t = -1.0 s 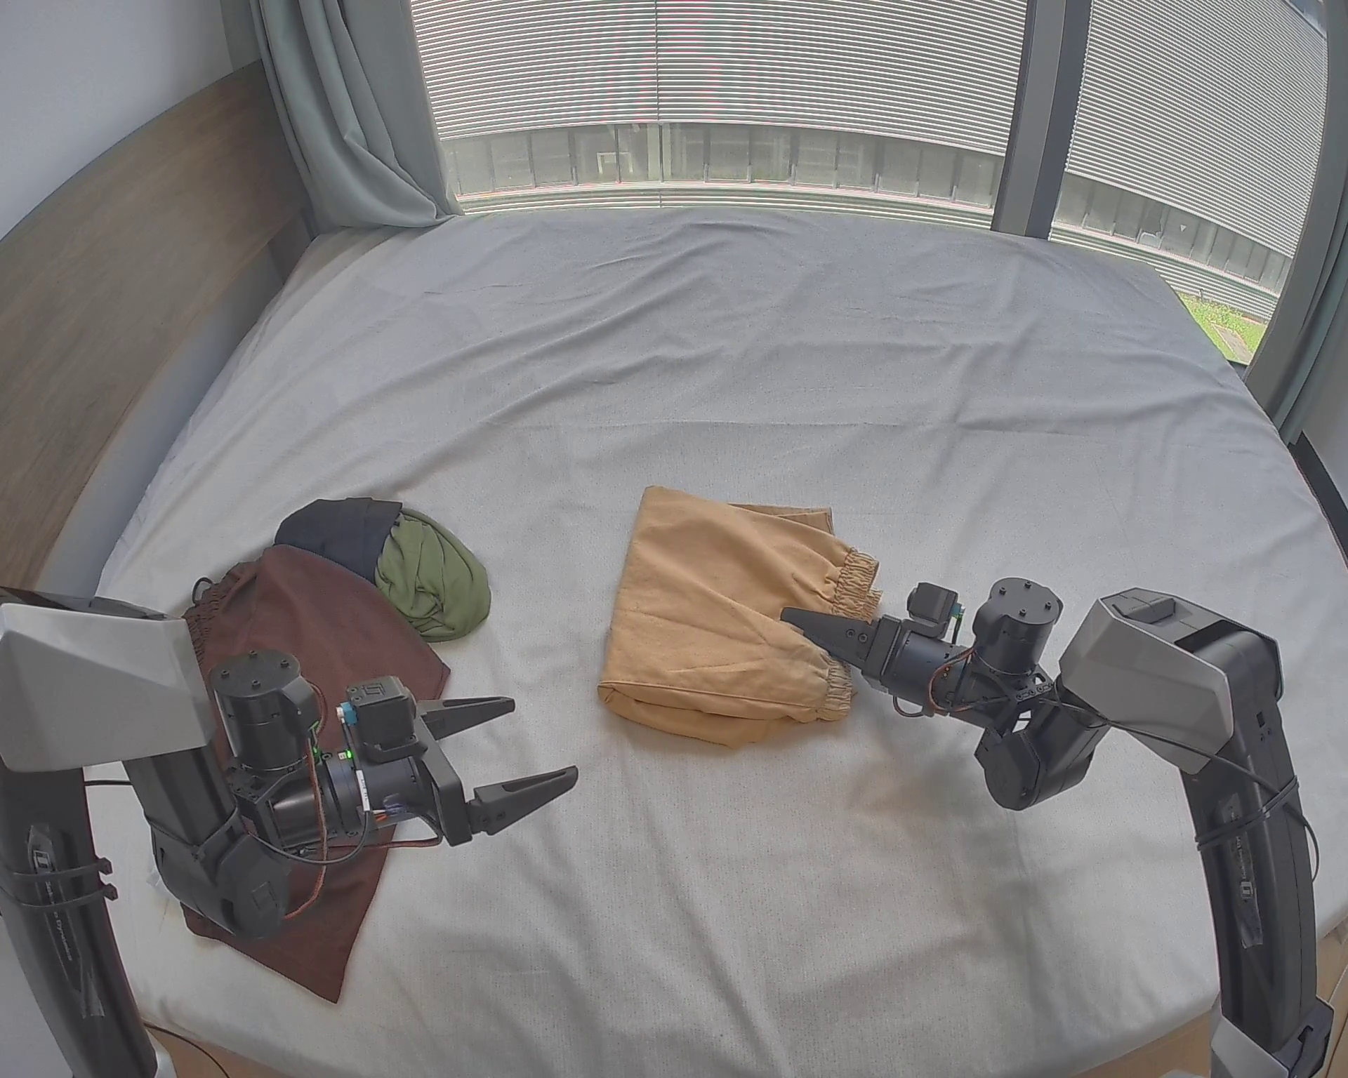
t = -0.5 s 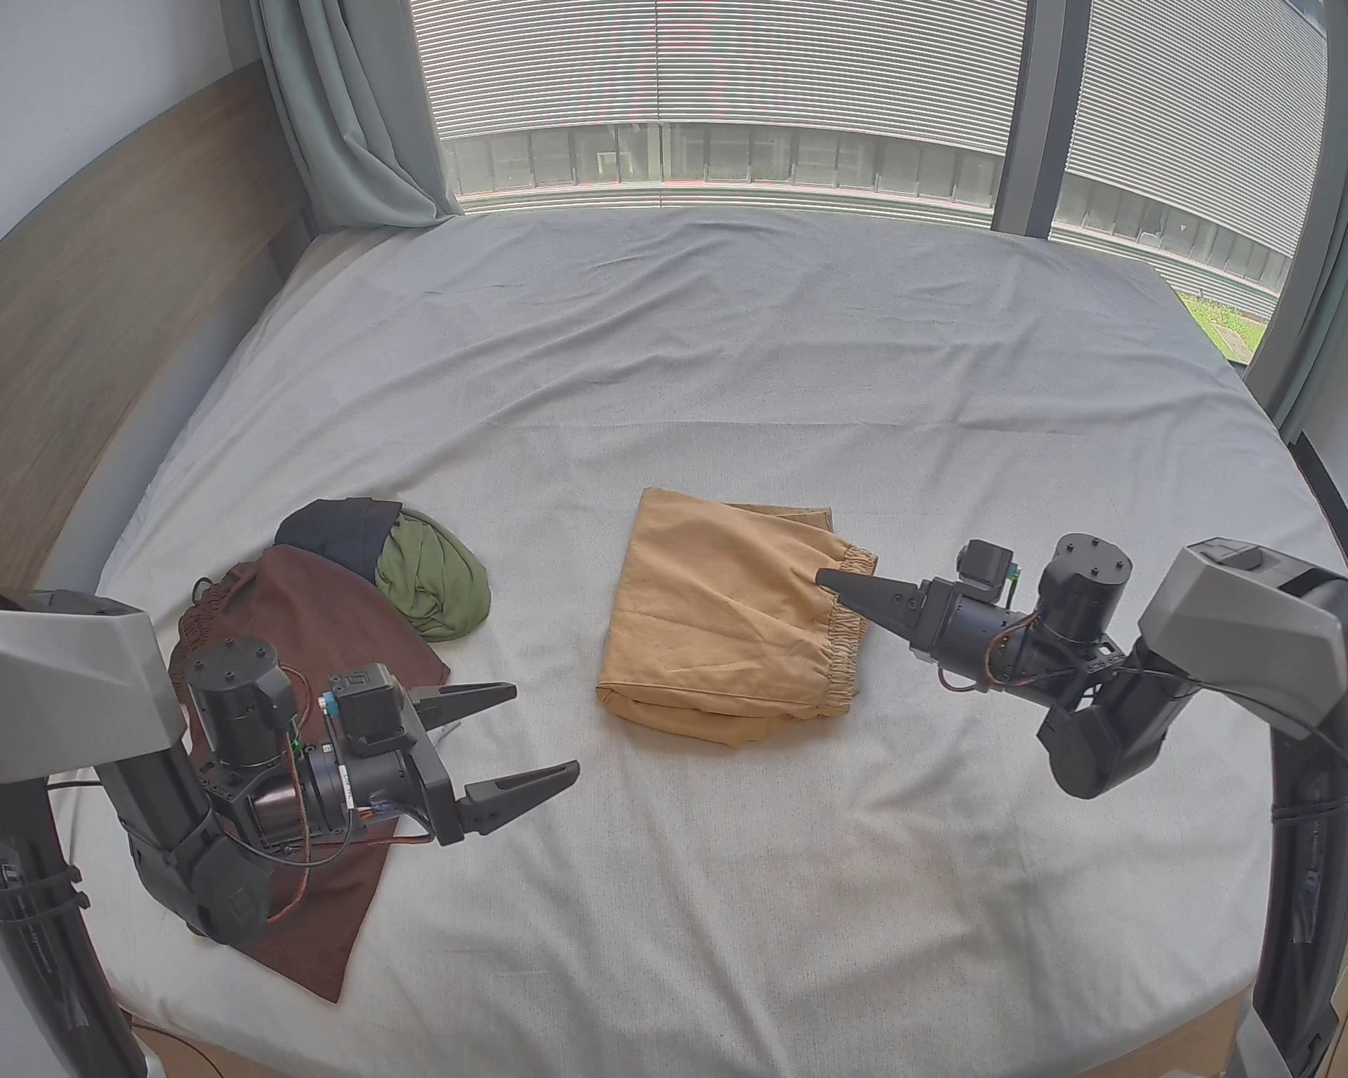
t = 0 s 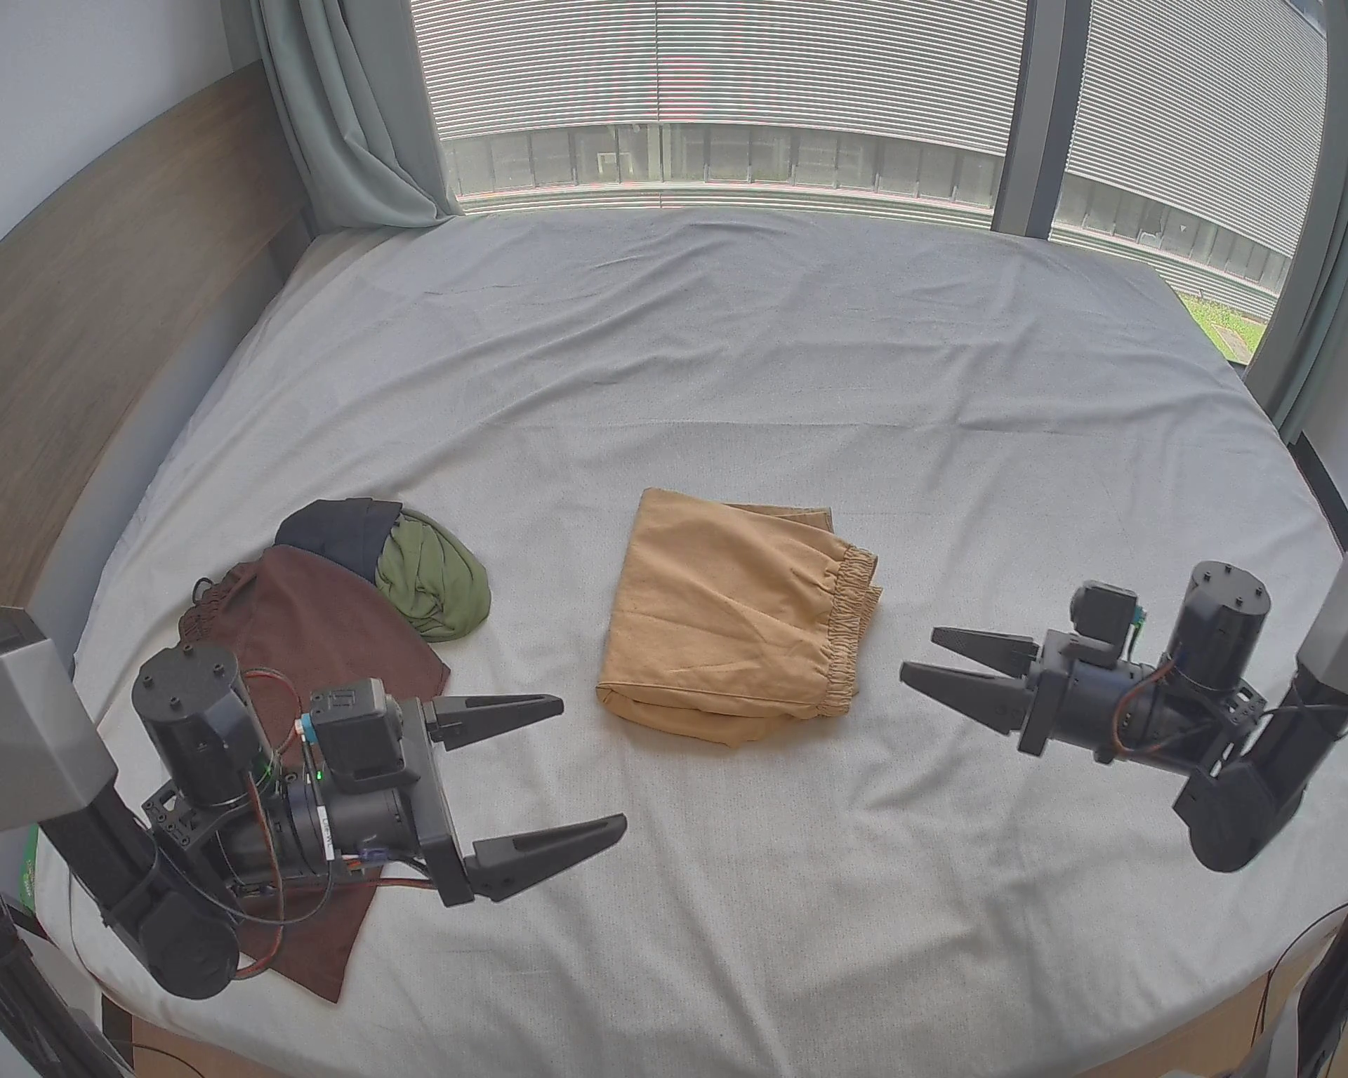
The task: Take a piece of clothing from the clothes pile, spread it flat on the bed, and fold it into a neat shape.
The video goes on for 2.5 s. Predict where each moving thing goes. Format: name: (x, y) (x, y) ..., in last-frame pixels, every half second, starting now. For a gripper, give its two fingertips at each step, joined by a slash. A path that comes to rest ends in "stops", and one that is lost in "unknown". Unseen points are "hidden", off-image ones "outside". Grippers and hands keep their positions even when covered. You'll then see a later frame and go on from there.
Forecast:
robot's left gripper: (559, 710)/(618, 824) (526, 787)/(594, 925) (411, 759)/(502, 876) (278, 808)/(373, 914) (161, 857)/(257, 975) (92, 895)/(193, 983)
robot's right gripper: (906, 667)/(937, 633) (1016, 792)/(1058, 708) (1108, 819)/(1150, 719) (1206, 920)/(1248, 781) (1191, 1042)/(1254, 905) (1273, 899)/(1343, 850)

